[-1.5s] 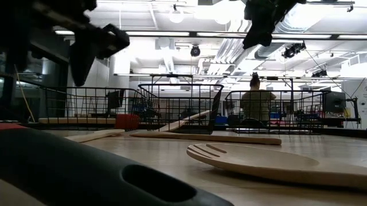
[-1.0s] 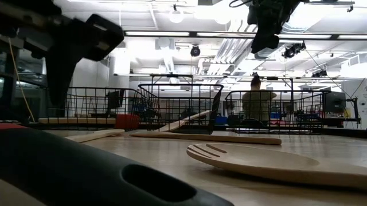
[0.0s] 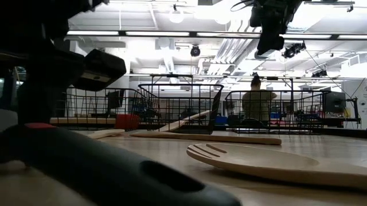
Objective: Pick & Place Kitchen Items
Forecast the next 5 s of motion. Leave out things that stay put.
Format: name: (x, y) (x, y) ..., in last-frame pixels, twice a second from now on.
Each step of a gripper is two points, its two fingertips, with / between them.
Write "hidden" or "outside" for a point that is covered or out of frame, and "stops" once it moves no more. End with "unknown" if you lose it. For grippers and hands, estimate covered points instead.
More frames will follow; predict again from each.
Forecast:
black-handled knife: (77, 159) (106, 86) (134, 13) (122, 40) (112, 66) (108, 69) (106, 66) (105, 69) (107, 74) (110, 79) (112, 89)
robot's left gripper: (20, 169)/outside (72, 84)/(59, 78) (138, 24)/(140, 24) (140, 52)/(142, 54) (116, 76)/(117, 78) (112, 76)/(112, 78) (109, 72)/(109, 73) (106, 76)/(106, 77) (108, 82)/(109, 83) (113, 86)/(113, 87) (113, 94)/(113, 95)
robot's right gripper: (258, 49)/(259, 54) (259, 49)/(259, 54) (259, 49)/(259, 53) (254, 48)/(254, 52) (248, 53)/(250, 55) (246, 52)/(248, 54) (248, 53)/(250, 54) (247, 53)/(249, 54) stops

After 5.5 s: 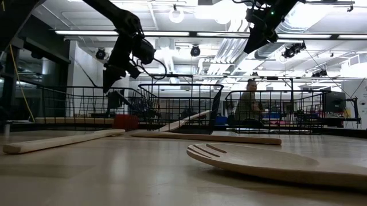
black-handled knife: (106, 88) (93, 105) (87, 112) stops
robot's left gripper: (105, 92)/(105, 93) (105, 92)/(105, 93) (106, 81)/(108, 83) (111, 65)/(117, 66) (121, 56)/(128, 56) (124, 53)/(128, 53) (125, 54)/(127, 54) (107, 58)/(109, 56) (102, 36)/(101, 29) (96, 37)/(95, 29) (95, 38)/(94, 31)
robot's right gripper: (245, 51)/(247, 53) (245, 51)/(247, 53) (246, 52)/(248, 54) (244, 50)/(246, 52) (244, 47)/(245, 51) (258, 42)/(258, 47) (261, 42)/(261, 50) (257, 79)/(258, 88) (254, 129)/(260, 132) (261, 146)/(265, 144) (272, 150)/(272, 149)

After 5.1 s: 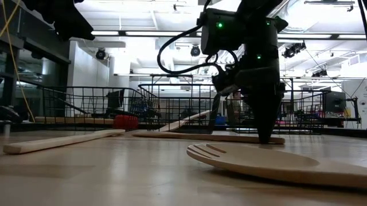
wooden spoon: (208, 137) (214, 73) (201, 41) (196, 18) (199, 12) (198, 14) (195, 16) (193, 18) (193, 19) (190, 29) (177, 46)
robot's left gripper: (95, 38)/(94, 31) (96, 37)/(96, 30) (124, 25)/(125, 18) (158, 22)/(162, 14) (183, 26)/(189, 18) (192, 17)/(197, 4) (190, 19)/(196, 6) (191, 17)/(194, 10) (192, 15)/(194, 10) (190, 23)/(192, 20) (178, 43)/(181, 41)
robot's right gripper: (273, 149)/(274, 148) (283, 82)/(282, 86) (241, 51)/(242, 54) (218, 43)/(218, 45) (217, 35)/(216, 38) (215, 36)/(214, 39) (210, 39)/(209, 42) (210, 41)/(209, 44) (210, 42)/(209, 45) (211, 45)/(210, 51) (222, 53)/(223, 61)

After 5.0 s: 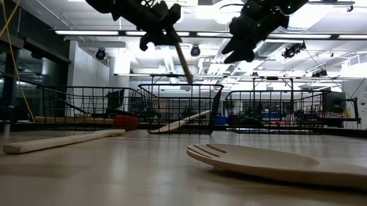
wooden spoon: (177, 46) (178, 60) (177, 76) (174, 94) (175, 100) (179, 115) (180, 119) stops
robot's left gripper: (178, 43)/(181, 41) (176, 59)/(180, 57) (178, 77)/(182, 76) (176, 94)/(181, 94) (180, 99)/(184, 98) (178, 105)/(185, 104) (166, 85)/(169, 85) (148, 71)/(153, 71) (132, 74)/(146, 77) (117, 61)/(130, 62) (93, 75)/(110, 74)
robot's right gripper: (222, 53)/(223, 61) (232, 58)/(235, 65) (243, 63)/(249, 70) (247, 62)/(253, 68) (249, 64)/(255, 69) (249, 64)/(255, 69) (250, 65)/(256, 70) (252, 66)/(258, 71) (254, 66)/(260, 71) (258, 46)/(261, 54) (263, 35)/(267, 46)

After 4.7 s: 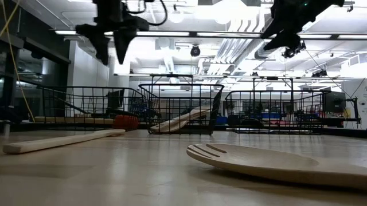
slotted wooden spatula: (67, 140) (67, 140) (67, 140) (66, 140) (63, 140) (61, 140) (58, 131) (93, 73) (153, 42) (179, 41) (182, 55)
robot's left gripper: (108, 65)/(122, 65) (90, 86)/(109, 84) (93, 112)/(114, 110) (91, 133)/(113, 133) (87, 139)/(108, 140) (89, 140)/(96, 141) (97, 133)/(103, 133) (138, 90)/(144, 87) (181, 48)/(186, 43) (193, 37)/(196, 33) (187, 46)/(190, 45)

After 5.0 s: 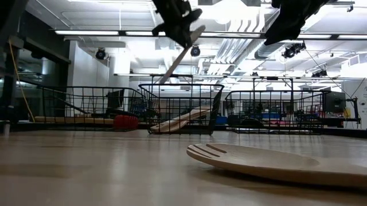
slotted wooden spatula: (182, 55) (181, 84) (178, 95) (176, 104) (174, 111) (174, 117) stops
robot's left gripper: (187, 46)/(190, 45) (186, 76)/(190, 76) (186, 88)/(189, 88) (185, 94)/(189, 94) (184, 102)/(187, 102) (181, 102)/(190, 102) (180, 100)/(189, 100) (181, 71)/(189, 71) (164, 51)/(172, 52) (167, 43)/(176, 43) (163, 40)/(170, 41)
robot's right gripper: (265, 37)/(265, 44) (265, 41)/(267, 47) (264, 43)/(267, 49) (262, 49)/(265, 54) (262, 51)/(265, 55) (262, 51)/(265, 55) (262, 51)/(265, 55) (262, 49)/(265, 55) (266, 34)/(267, 42) (277, 5)/(270, 24) outside/(289, 7)

